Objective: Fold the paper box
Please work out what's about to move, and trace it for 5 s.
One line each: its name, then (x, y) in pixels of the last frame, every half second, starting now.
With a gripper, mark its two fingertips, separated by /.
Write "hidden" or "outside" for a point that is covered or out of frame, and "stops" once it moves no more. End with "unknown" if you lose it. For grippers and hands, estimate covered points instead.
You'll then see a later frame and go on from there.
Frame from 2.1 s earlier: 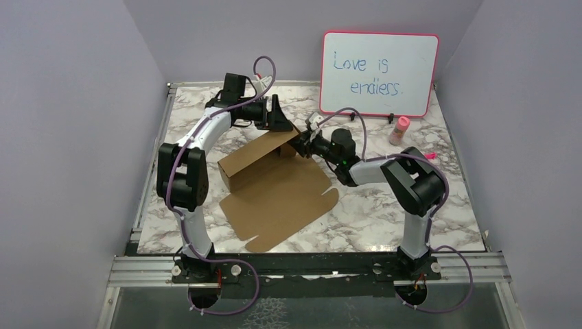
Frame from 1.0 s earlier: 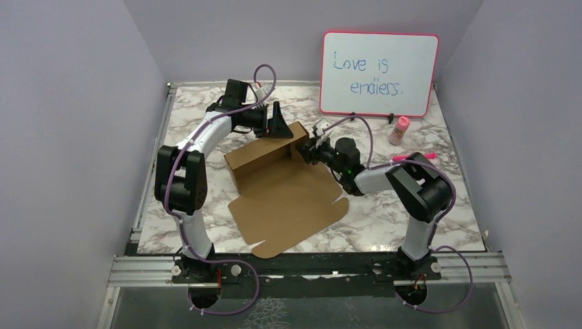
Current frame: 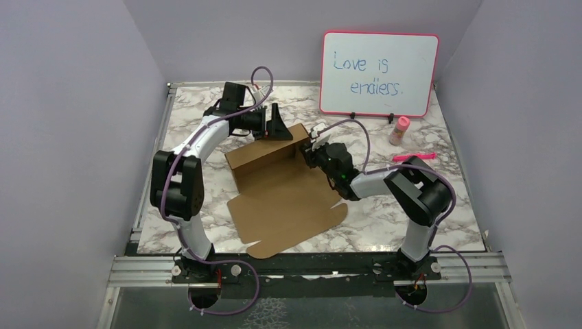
brown cardboard box: (284, 187) (281, 187) (280, 188) (281, 190) (287, 193) (294, 193) (299, 193) stops
robot's left gripper: (280, 139)/(293, 136) (273, 131)/(289, 130) (279, 137)/(293, 135) (284, 141)/(297, 138) (288, 144)/(300, 142) (289, 145)/(301, 144) (291, 145)/(303, 146) (287, 147)/(301, 147) stops
robot's right gripper: (301, 146)/(305, 144) (300, 158)/(309, 153) (297, 158)/(302, 154) (303, 157)/(306, 155) (297, 152)/(303, 148) (303, 145)/(306, 144) (309, 142)/(312, 141) (306, 147)/(315, 144) (304, 147)/(316, 140) (301, 136)/(309, 132) (308, 131)/(311, 130)

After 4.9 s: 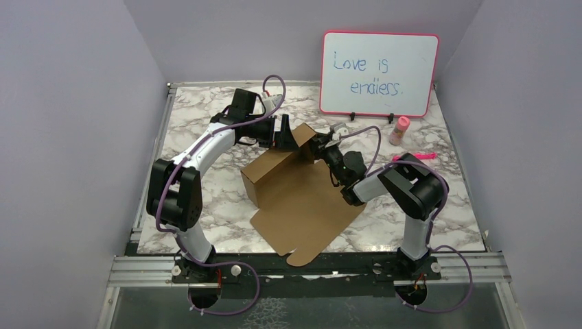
brown cardboard box: (300, 192) (300, 190) (300, 190) (300, 190) (300, 190) (298, 185) (294, 172) (288, 167) (287, 170) stops
robot's left gripper: (284, 147)/(299, 149) (277, 141)/(295, 143) (277, 129)/(302, 139) (284, 143)/(307, 159) (283, 146)/(292, 154) (273, 140)/(273, 140) (251, 140)/(252, 140) (253, 171)/(254, 171) (257, 173)/(261, 171) (232, 156)/(253, 148) (203, 139)/(233, 136)
robot's right gripper: (307, 132)/(311, 130) (303, 137)/(320, 129) (318, 147)/(342, 142) (339, 153)/(362, 154) (343, 153)/(366, 155) (341, 150)/(365, 149) (338, 125)/(365, 120) (333, 132)/(359, 124) (314, 132)/(338, 120) (286, 134)/(308, 119) (295, 132)/(307, 122)

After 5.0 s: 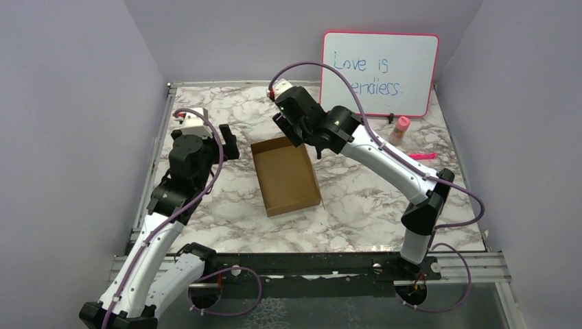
brown cardboard box: (288, 172) (307, 167) (283, 170) (285, 167) (285, 167) (285, 167) (285, 167) (285, 167) (287, 165) (286, 161) (285, 155)
robot's left gripper: (203, 138)/(233, 135) (188, 147)/(219, 143) (183, 149)/(215, 144) (188, 148)/(219, 145) (203, 137)/(234, 142) (208, 119)/(237, 132) (227, 119)/(246, 137) (231, 130)/(239, 140) (237, 135)/(239, 138) (240, 136)/(240, 136) (238, 131)/(238, 131)
robot's right gripper: (295, 132)/(307, 122) (302, 133)/(302, 133) (283, 130)/(283, 129) (282, 131)/(283, 117) (306, 134)/(315, 108) (331, 146)/(346, 122) (339, 142)/(349, 125) (335, 141)/(339, 133) (336, 138)/(336, 137) (334, 135)/(334, 135) (331, 124)/(332, 124)

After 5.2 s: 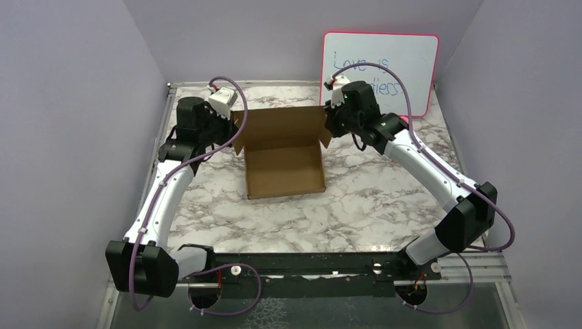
brown cardboard box: (284, 153) (285, 155) (287, 158) (289, 164) (291, 169) (298, 167) stops
robot's left gripper: (238, 129)/(238, 129) (241, 131)/(241, 131) (247, 132)/(247, 132) (246, 138)/(247, 138) (249, 152)/(252, 150) (241, 175)/(250, 171) (223, 165)/(243, 158) (227, 128)/(251, 123) (249, 137)/(269, 135) (254, 159)/(269, 158) (252, 178)/(267, 176)
robot's right gripper: (328, 124)/(328, 124) (326, 127)/(326, 127) (329, 130)/(329, 130) (330, 138)/(330, 138) (332, 148)/(334, 148) (341, 164)/(346, 166) (341, 160)/(362, 160) (338, 135)/(368, 132) (332, 142)/(359, 137) (330, 161)/(355, 156) (331, 169)/(356, 165)

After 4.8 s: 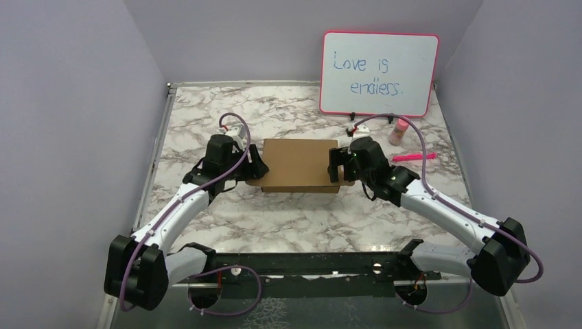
robot's left gripper: (253, 169)/(268, 168) (250, 171)/(267, 168) (253, 171)/(267, 168) (255, 181)/(267, 178) (259, 179)/(267, 176) (258, 164)/(265, 161) (233, 140)/(253, 137) (204, 146)/(231, 144) (195, 148)/(222, 144) stops
robot's right gripper: (330, 168)/(355, 163) (330, 166)/(354, 162) (332, 171)/(353, 168) (331, 180)/(348, 177) (329, 178)/(338, 176) (323, 169)/(333, 168) (323, 168)/(340, 162) (296, 191)/(310, 171) (292, 202)/(296, 179) (291, 193)/(292, 179) (290, 179)/(290, 178)

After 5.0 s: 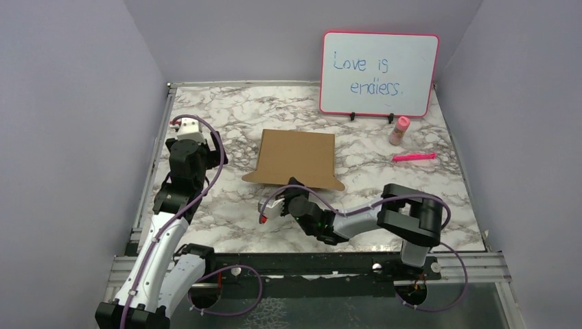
brown cardboard box: (296, 162) (286, 167) (285, 180) (290, 182) (289, 181) (289, 181) (289, 181) (289, 181) (288, 180) (286, 179) (284, 177)
robot's left gripper: (192, 148)/(220, 144) (188, 143)/(217, 138) (180, 133)/(211, 130) (191, 139)/(221, 139) (206, 144)/(234, 148) (217, 145)/(242, 154) (222, 153)/(242, 161) (231, 157)/(245, 164) (240, 159)/(246, 162) (242, 161)/(244, 161) (239, 158)/(241, 158)
robot's right gripper: (290, 178)/(290, 178) (281, 173)/(281, 173) (284, 167)/(284, 167) (286, 158)/(286, 158) (286, 162)/(288, 148) (320, 158)/(332, 142) (335, 166)/(347, 155) (337, 165)/(340, 161) (337, 164)/(339, 162) (333, 159)/(333, 159) (328, 159)/(329, 159)

